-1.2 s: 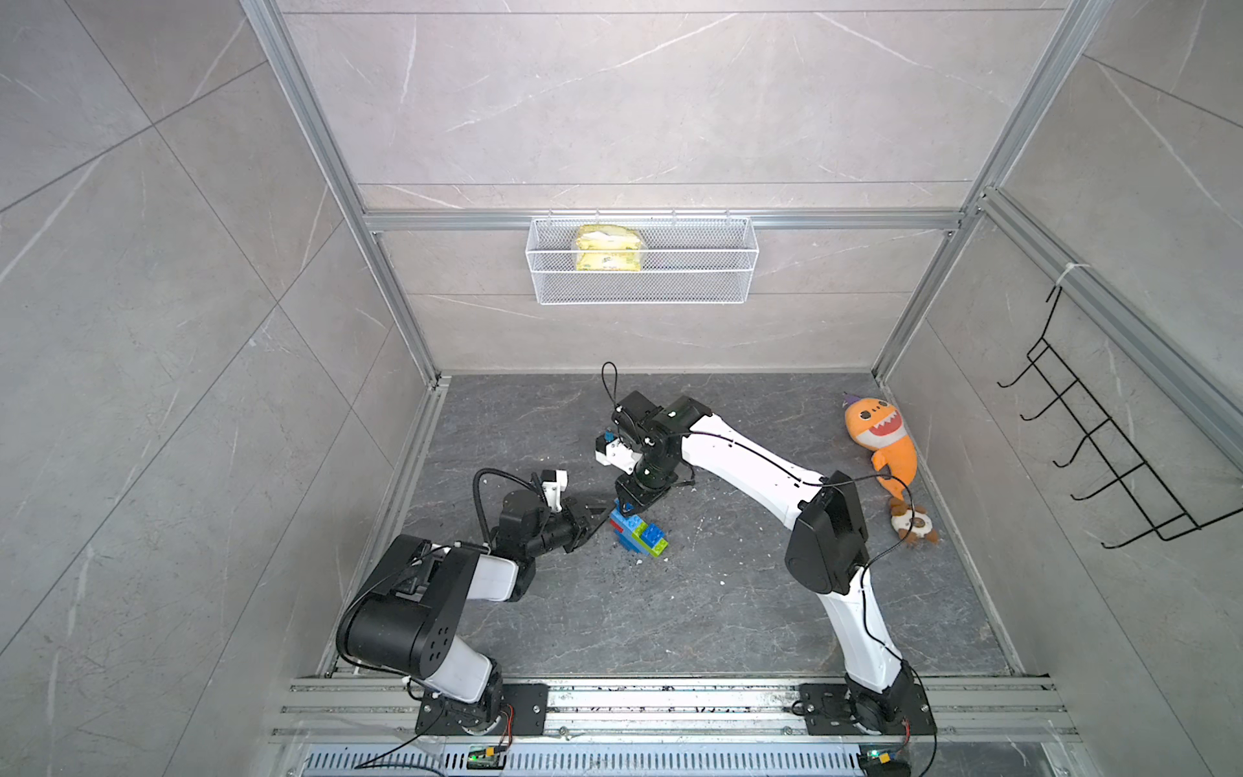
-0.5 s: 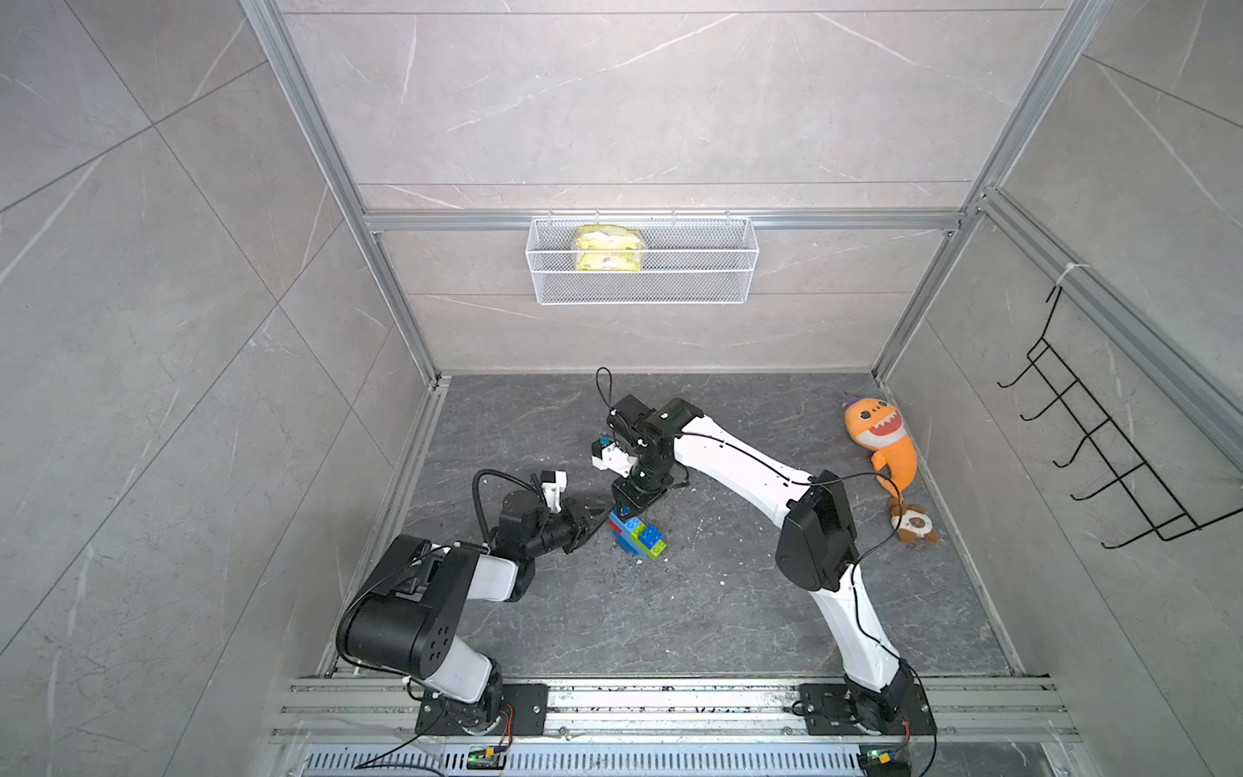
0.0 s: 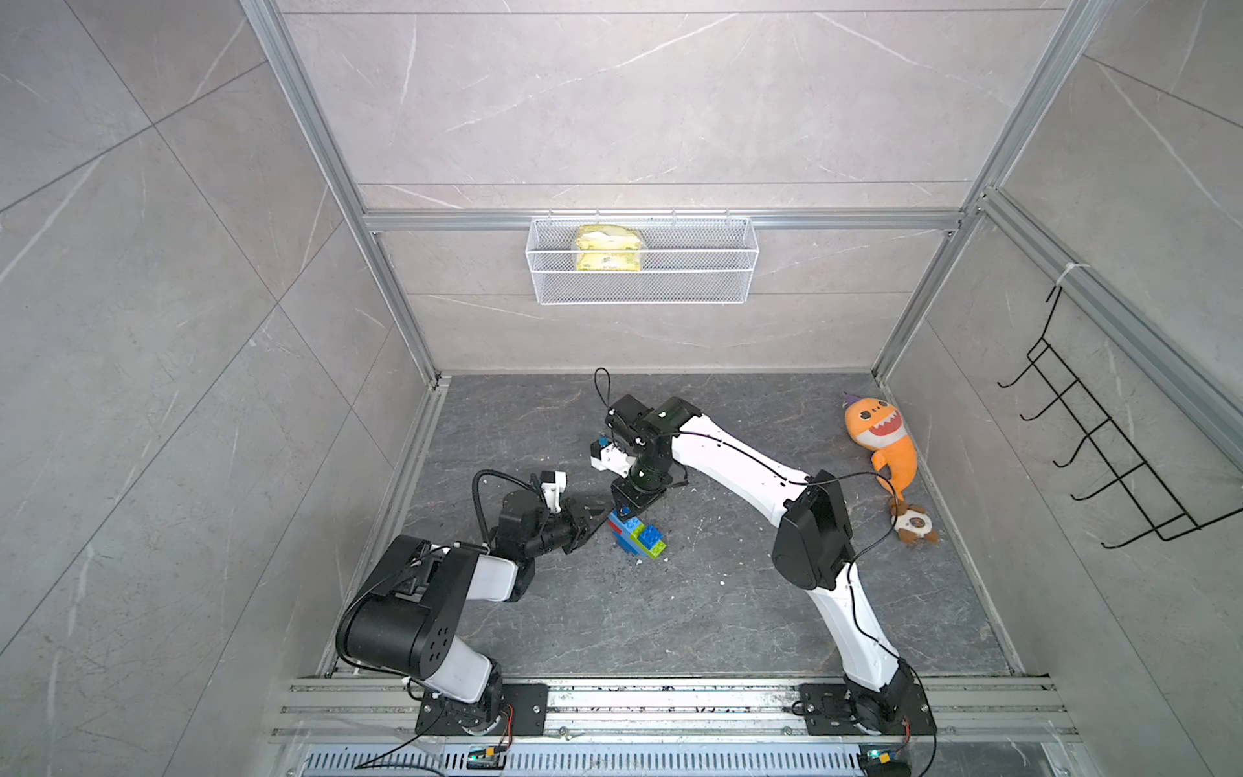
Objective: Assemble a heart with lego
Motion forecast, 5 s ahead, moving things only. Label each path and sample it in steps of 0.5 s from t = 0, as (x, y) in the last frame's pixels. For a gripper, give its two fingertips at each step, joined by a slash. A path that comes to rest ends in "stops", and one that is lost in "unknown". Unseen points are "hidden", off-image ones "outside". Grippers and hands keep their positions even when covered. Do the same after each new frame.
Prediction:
multicolored lego assembly: (639, 534) (639, 534) (635, 540) (639, 542) (627, 530) (621, 521) (617, 526) (616, 526) (605, 512) (582, 496) (573, 499)
small blue lego brick: (625, 511) (623, 513) hidden hidden (618, 501) (622, 498) (627, 505) (630, 505) (606, 492) (563, 492) (554, 511)
robot's left gripper: (610, 512)/(613, 506) (610, 512)/(613, 506) (608, 515)/(612, 508) (610, 514)/(613, 508) (600, 503)/(606, 496) (605, 494)/(613, 487) (601, 493)/(614, 482) (604, 473)/(616, 463) (579, 498)/(592, 488) (546, 508)/(559, 496) (530, 517)/(545, 504)
robot's right gripper: (623, 518)/(633, 510) (623, 519)/(633, 510) (619, 523)/(629, 514) (617, 528)/(635, 512) (665, 488)/(687, 478) (678, 513)/(700, 504) (679, 541)/(700, 534) (629, 578)/(643, 573) (621, 536)/(635, 533) (586, 471)/(599, 469) (570, 474)/(586, 468)

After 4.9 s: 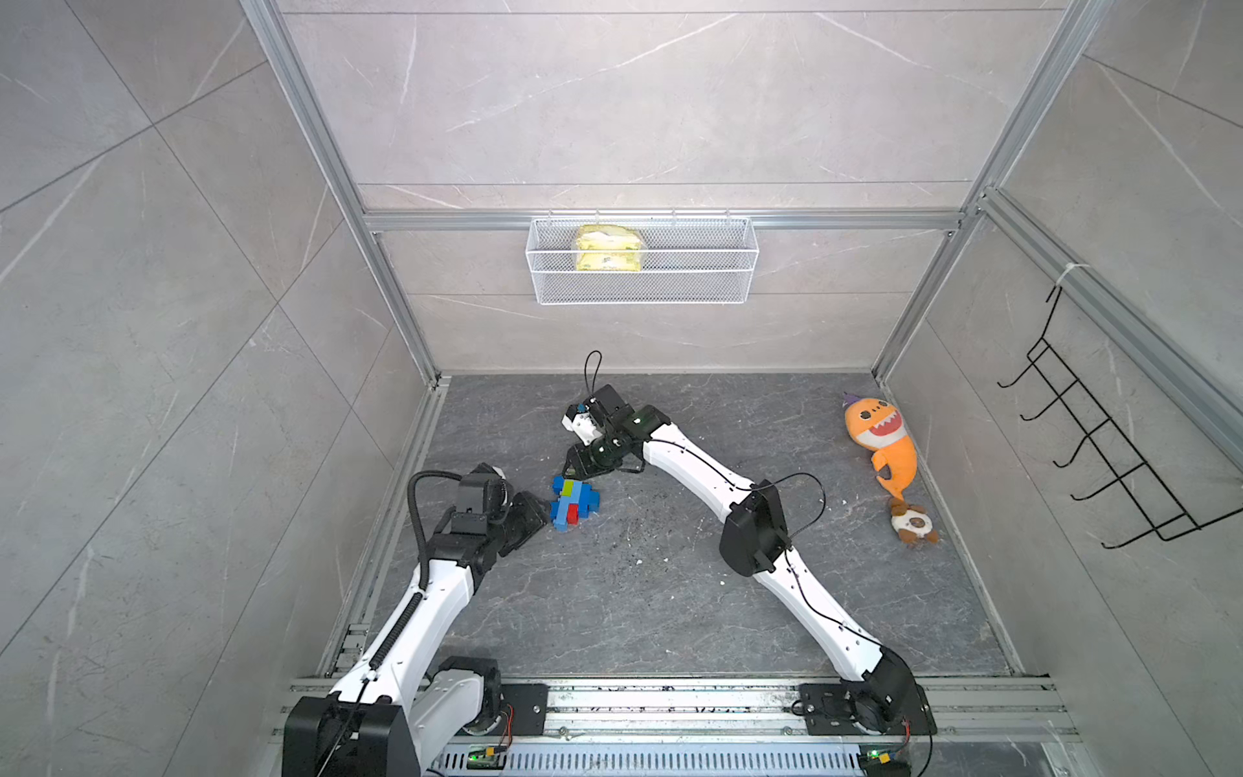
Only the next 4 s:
robot's left gripper: (534, 517)/(548, 505) (488, 510)/(520, 487) (441, 516)/(486, 488) (465, 505)/(512, 495) (468, 492)/(515, 484) stops
robot's right gripper: (564, 474)/(578, 470) (653, 455)/(679, 440) (783, 484)/(825, 478) (785, 489)/(826, 487) (781, 476)/(827, 474) stops

